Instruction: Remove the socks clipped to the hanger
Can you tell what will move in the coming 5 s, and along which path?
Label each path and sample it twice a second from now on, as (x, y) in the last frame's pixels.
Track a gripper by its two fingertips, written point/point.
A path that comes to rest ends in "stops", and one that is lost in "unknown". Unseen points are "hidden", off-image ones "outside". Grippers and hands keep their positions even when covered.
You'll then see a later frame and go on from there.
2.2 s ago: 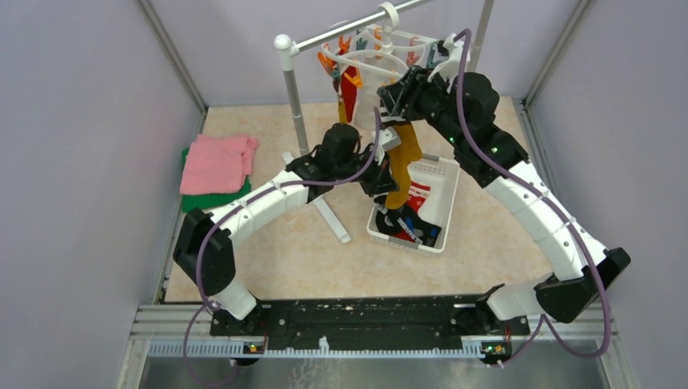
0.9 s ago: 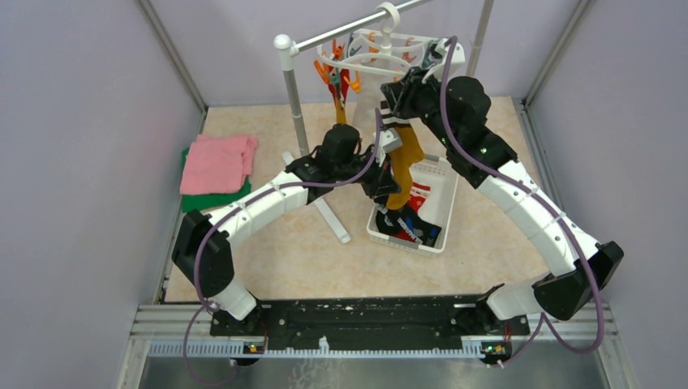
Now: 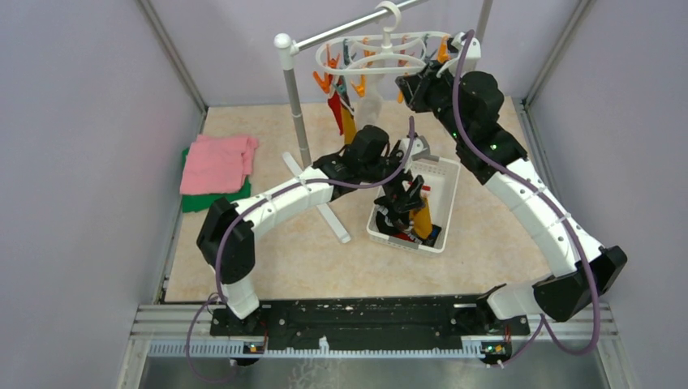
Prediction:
white clip hanger: (383, 58) (391, 59) (399, 60) stops
mustard sock with striped cuff: (347, 121) (348, 129) (366, 143) (363, 138) (366, 140) (355, 129) (351, 125) (350, 125) (351, 130) (354, 135) (369, 141)
red Santa sock: (335, 107) (333, 114) (341, 122) (344, 120) (339, 118) (343, 108) (361, 99) (362, 101) (359, 101) (361, 99) (356, 110)
white sock: (369, 104) (360, 106) (365, 107) (367, 108) (370, 109) (367, 103) (382, 102) (383, 100) (375, 101) (381, 101) (385, 109)
robot's left gripper: (413, 180)/(424, 204) (371, 181)/(383, 209) (350, 171)/(367, 196) (360, 155)/(374, 176) (373, 162)/(373, 162) (368, 164)/(368, 164) (332, 182)/(337, 190) (332, 183)/(338, 191) (332, 183)/(338, 190) (335, 180)/(341, 187) (343, 171)/(349, 179)
robot's right gripper: (401, 78)/(404, 78) (417, 77)/(420, 77) (426, 74)/(429, 74) (425, 76)/(429, 76) (410, 102)/(432, 100) (365, 143)/(383, 134) (336, 134)/(357, 127) (349, 116)/(349, 116) (339, 132)/(362, 126) (347, 121)/(347, 121) (378, 140)/(379, 140)

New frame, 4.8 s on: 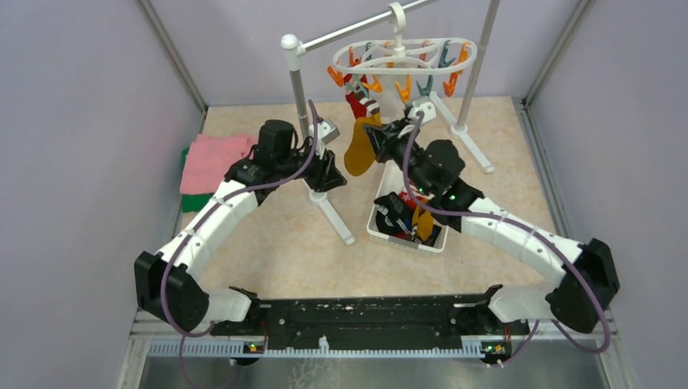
mustard sock with striped cuff: (362, 136) (380, 148) (382, 160) (369, 167) (371, 169) (373, 172) (374, 172) (378, 192) (395, 207) (403, 211) (403, 214)
red Santa sock: (356, 103) (355, 122) (349, 133) (343, 133) (341, 134) (344, 138) (344, 137) (343, 131) (351, 128) (348, 131) (346, 138)
white sock: (389, 103) (378, 118) (367, 126) (362, 124) (362, 122) hidden hidden (367, 116) (371, 117) stops
robot's left gripper: (341, 175)/(347, 182) (345, 171)/(351, 179) (348, 169)/(359, 190) (362, 172)/(366, 186) (370, 184)/(370, 184) (374, 191)/(374, 191) (374, 191)/(374, 191) (378, 194)/(378, 194) (411, 186)/(411, 186) (392, 198)/(397, 221) (352, 178)/(365, 203)
robot's right gripper: (364, 125)/(365, 125) (399, 153)/(399, 153) (371, 163)/(371, 163) (363, 162)/(363, 162) (365, 154)/(380, 147) (354, 114)/(371, 105) (362, 101)/(372, 96) (369, 93)/(370, 92) (380, 84)/(382, 83) (378, 90)/(379, 89) (391, 94)/(393, 93)

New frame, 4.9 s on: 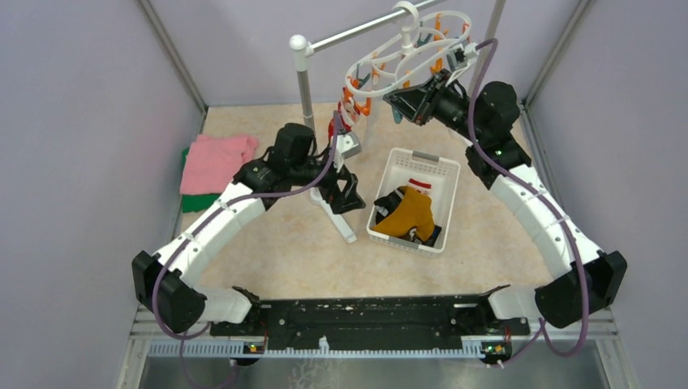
red Santa sock: (340, 135) (381, 151) (389, 140) (380, 138) (372, 142) (372, 142) (369, 144) (373, 142) (377, 143) (380, 144) (383, 142)
white sock: (369, 122) (383, 125) hidden hidden (384, 120) (384, 120) (384, 120) (385, 121) (386, 122) (386, 122) hidden
robot's left gripper: (353, 179)/(365, 205) (359, 160)/(373, 181) (382, 153)/(392, 172) (381, 161)/(384, 164) (364, 160)/(381, 174) (364, 170)/(380, 184) (355, 169)/(374, 183) (360, 144)/(380, 159) (361, 141)/(380, 157) (370, 142)/(386, 160) (379, 152)/(379, 152)
robot's right gripper: (386, 94)/(388, 93) (415, 89)/(417, 88) stops

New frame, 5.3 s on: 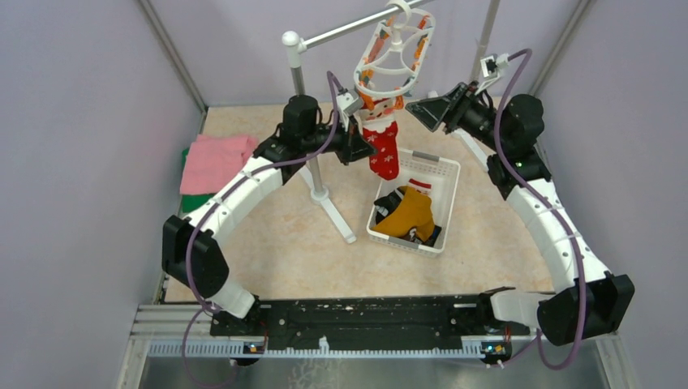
red Santa sock: (381, 138) (380, 151) (380, 156) (381, 158) (382, 158) (382, 158) (383, 156) (389, 154) (393, 153) stops
robot's left gripper: (378, 151)/(378, 151) (378, 166)/(378, 166) (380, 169)/(380, 169) (381, 174)/(381, 174) (382, 174)/(382, 174) (383, 172)/(383, 172) (369, 143)/(379, 158) (368, 111)/(379, 127) (383, 124)/(372, 138) (392, 137)/(400, 166) (355, 145)/(366, 174)
robot's right gripper: (408, 104)/(420, 101) (392, 156)/(404, 148) (383, 172)/(397, 160) (388, 148)/(405, 134) (382, 187)/(396, 171) (381, 182)/(381, 181) (387, 180)/(387, 180) (395, 178)/(395, 178) (397, 175)/(397, 175) stops

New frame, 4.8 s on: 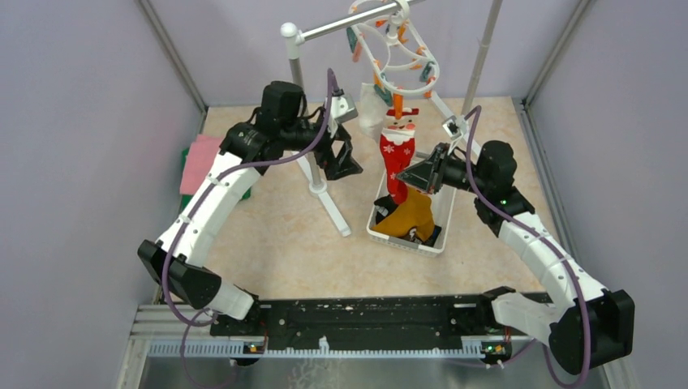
red Santa sock: (398, 153) (398, 153) (397, 152) (396, 152) (394, 152) (392, 152) (393, 152) (392, 153) (397, 160) (404, 169) (411, 179)
white sock: (372, 111) (372, 112) (380, 121) (378, 123) (378, 123) (375, 124) (373, 125) (375, 125) stops
robot's left gripper: (352, 141)/(363, 170) (363, 130)/(381, 153) (379, 101)/(398, 112) (386, 95)/(402, 103) (383, 116)/(398, 121) (389, 108)/(401, 114) (392, 94)/(402, 100) (392, 95)/(401, 101) stops
robot's right gripper: (397, 174)/(397, 173) (397, 171)/(397, 171) (397, 171)/(397, 171) (396, 171)/(396, 171) (395, 172)/(395, 172) (395, 172)/(395, 172) (395, 172)/(395, 172) (395, 172)/(395, 172) (395, 173)/(395, 173) (405, 164)/(406, 164) (402, 161)/(426, 158)

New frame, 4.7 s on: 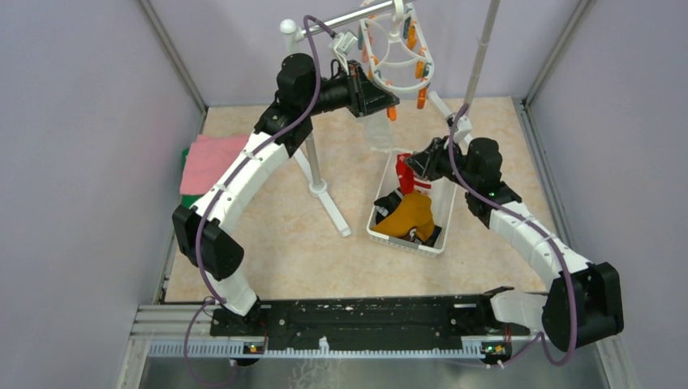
white sock: (378, 126) (380, 125) (384, 125) (389, 125) (394, 132) (404, 141) (406, 144) (402, 145) (400, 145) (397, 150) (395, 166)
robot's left gripper: (397, 98)/(397, 98) (397, 98)/(398, 98) (399, 100)/(400, 100) (391, 100)/(403, 106) (371, 122)/(384, 135) (362, 124)/(378, 141) (379, 99)/(392, 112) (393, 84)/(406, 95) (399, 79)/(410, 87) (401, 77)/(411, 84) (405, 77)/(407, 79)
robot's right gripper: (405, 158)/(409, 157) (400, 159)/(426, 153) (374, 140)/(397, 124) (373, 116)/(373, 116) (392, 128)/(392, 127) (415, 146)/(416, 146) (407, 144)/(407, 144) (402, 144)/(403, 144) (399, 145)/(399, 145) (397, 146)/(397, 146) (391, 150)/(391, 150)

